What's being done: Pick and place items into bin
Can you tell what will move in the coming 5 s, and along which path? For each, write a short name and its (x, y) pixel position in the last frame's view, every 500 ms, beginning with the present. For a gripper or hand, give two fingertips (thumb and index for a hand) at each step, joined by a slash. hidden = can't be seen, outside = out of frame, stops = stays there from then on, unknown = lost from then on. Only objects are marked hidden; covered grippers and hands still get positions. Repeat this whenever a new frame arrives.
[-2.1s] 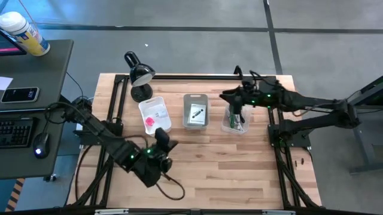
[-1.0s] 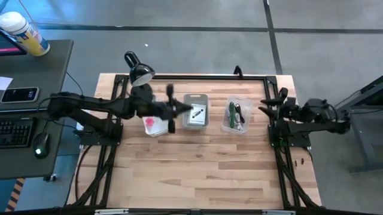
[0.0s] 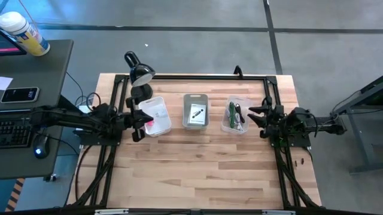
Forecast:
robot's left gripper: (153, 119)/(153, 119) (148, 123)/(148, 123) (137, 128)/(137, 128) (127, 137)/(127, 137) (132, 139)/(132, 139) (135, 141)/(135, 141) (138, 142)/(138, 142) stops
robot's right gripper: (248, 114)/(248, 109) (247, 115)/(247, 109) (246, 115)/(247, 110) (248, 112)/(249, 107) (243, 121)/(243, 116) stops

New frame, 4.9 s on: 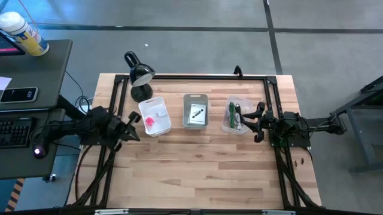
robot's left gripper: (139, 140)/(139, 140) (142, 140)/(142, 140) (146, 132)/(146, 132) (146, 132)/(146, 132) (149, 133)/(149, 133) (141, 143)/(141, 143) (147, 142)/(147, 142) (150, 139)/(150, 139) (150, 136)/(150, 136) stops

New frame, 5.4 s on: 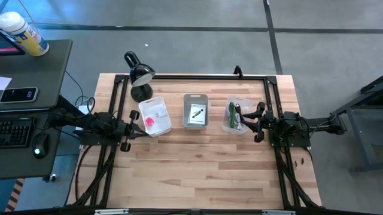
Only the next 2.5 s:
human hand: outside outside outside outside (23, 147)/(31, 140) (31, 144)/(36, 136)
robot's left gripper: (148, 135)/(148, 135) (148, 135)/(148, 135) (150, 128)/(150, 128) stops

